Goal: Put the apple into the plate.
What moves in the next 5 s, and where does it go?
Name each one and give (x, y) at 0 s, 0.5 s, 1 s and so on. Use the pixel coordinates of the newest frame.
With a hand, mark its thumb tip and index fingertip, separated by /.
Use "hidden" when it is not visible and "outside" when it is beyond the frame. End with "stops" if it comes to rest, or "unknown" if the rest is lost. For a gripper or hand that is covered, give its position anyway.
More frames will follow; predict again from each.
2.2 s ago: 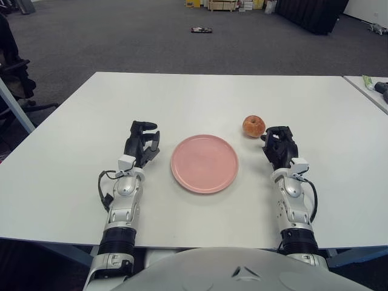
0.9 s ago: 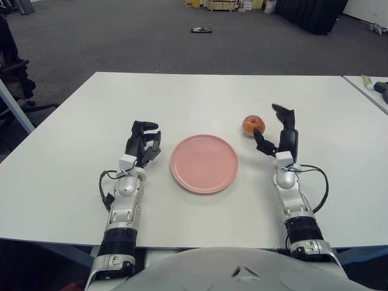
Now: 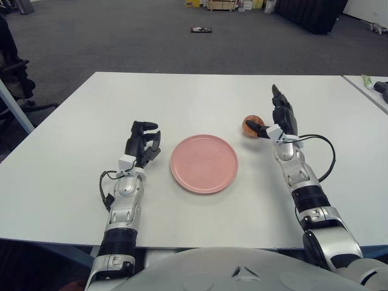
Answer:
right robot hand: (246, 122)/(273, 85) (245, 121)/(269, 86) (244, 122)/(266, 91) (244, 126)/(265, 97) (243, 129)/(260, 102) (240, 131)/(254, 105) (236, 130)/(247, 105) (237, 126)/(248, 103) (238, 123)/(249, 102) (242, 120)/(253, 101) (247, 116)/(259, 99)

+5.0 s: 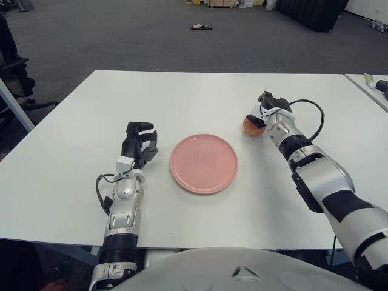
left robot hand: (155, 131)/(153, 126) (154, 130)/(152, 125) (154, 128)/(151, 123) (154, 124)/(151, 119) (154, 119)/(152, 114) (154, 115)/(152, 109) (156, 91)/(155, 84) (158, 91)/(157, 84) (157, 92)/(156, 86) (156, 94)/(155, 88) (158, 105)/(156, 99)
right robot hand: (247, 116)/(259, 99) (245, 115)/(257, 98) (243, 113)/(256, 96) (244, 102)/(258, 83) (244, 89)/(260, 66) (245, 76)/(262, 50) (242, 87)/(259, 62) (238, 100)/(256, 78) (235, 105)/(254, 84) (232, 102)/(252, 81) (230, 105)/(247, 81)

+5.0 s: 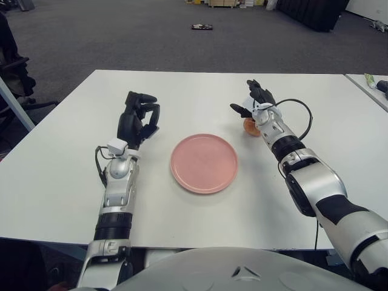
left robot hand: (158, 105)/(156, 99) (163, 117)/(162, 111) (163, 124)/(162, 119) (159, 128)/(158, 122) (155, 131)/(153, 125) (151, 137)/(149, 130) (148, 138)/(145, 132) (146, 138)/(143, 132) (144, 139)/(142, 133) (145, 142)/(142, 136) (148, 148)/(146, 143)
right robot hand: (230, 105)/(247, 81) (231, 107)/(247, 84) (233, 114)/(249, 91) (236, 124)/(254, 102) (238, 129)/(258, 107) (241, 131)/(262, 109) (242, 131)/(261, 111) (243, 131)/(260, 114) (245, 132)/(259, 115) (246, 134)/(259, 116) (243, 135)/(254, 116)

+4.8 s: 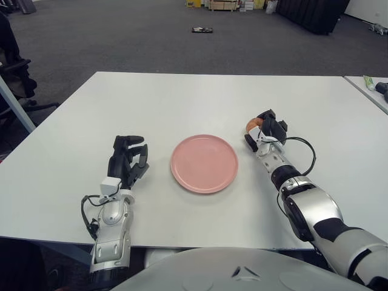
red apple: (256, 129) (249, 127) (238, 129) (228, 136) (221, 148) (213, 160) (209, 166) (209, 161) (209, 159) stops
pink plate: (204, 164) (204, 164) (204, 164) (204, 164) (204, 164) (204, 164) (205, 161) (205, 155) (208, 152) stops
left robot hand: (146, 145)/(144, 139) (150, 153)/(149, 148) (153, 155)/(152, 149) (156, 156)/(154, 150) (157, 156)/(155, 151) stops
right robot hand: (246, 135)/(257, 117) (238, 134)/(249, 113) (230, 141)/(234, 114) (222, 151)/(221, 120) (218, 163)/(211, 134) (213, 176)/(201, 147) (208, 182)/(196, 153) (205, 178)/(198, 147) (202, 177)/(199, 143) (207, 174)/(207, 132) (212, 168)/(214, 126)

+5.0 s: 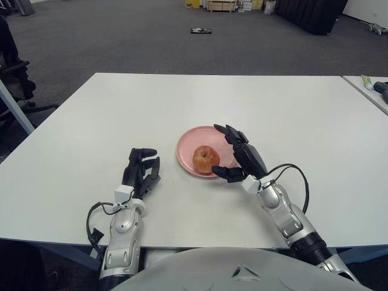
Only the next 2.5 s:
right robot hand: (212, 168)/(214, 126) (218, 161)/(221, 121) (237, 142)/(244, 115) (249, 145)/(250, 129) (252, 150)/(250, 145) (249, 152)/(249, 149)

